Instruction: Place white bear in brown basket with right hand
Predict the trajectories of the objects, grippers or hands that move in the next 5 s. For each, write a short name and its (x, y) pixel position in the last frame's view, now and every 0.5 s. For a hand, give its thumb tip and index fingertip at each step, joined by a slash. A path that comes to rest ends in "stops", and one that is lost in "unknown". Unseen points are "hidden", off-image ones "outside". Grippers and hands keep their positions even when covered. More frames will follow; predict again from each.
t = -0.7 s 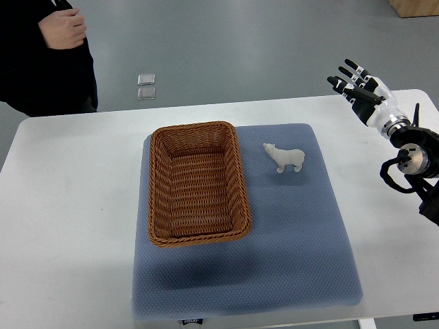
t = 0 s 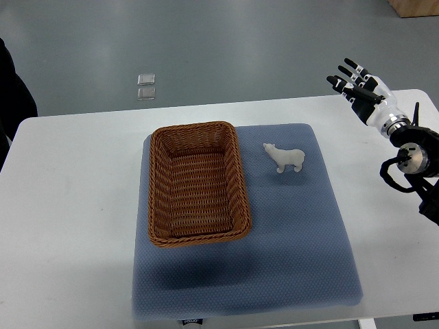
right robot hand: (329, 79)/(346, 60) (327, 79)/(343, 60) (325, 80)/(340, 60) (321, 83)/(336, 61) (315, 87)/(327, 61) (305, 103)/(310, 66) (301, 129)/(295, 90) (301, 162)/(282, 125) (300, 171)/(278, 135) (299, 174)/(277, 142) (295, 166)/(280, 143)

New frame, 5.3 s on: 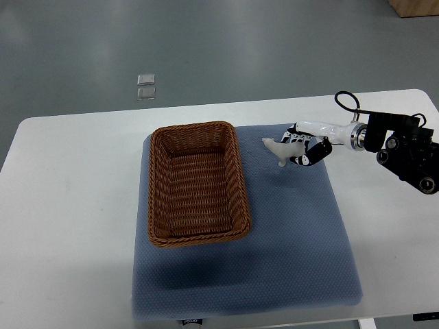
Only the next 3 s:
white toy bear: (285, 150) (242, 123) (210, 153) (209, 170) (215, 178) stops
right robot hand: (293, 160)/(282, 142) (252, 132)/(237, 113) (224, 160)/(205, 140) (227, 160)/(199, 133) (246, 132)/(224, 93) (286, 96)/(289, 60) (318, 83)/(333, 59)

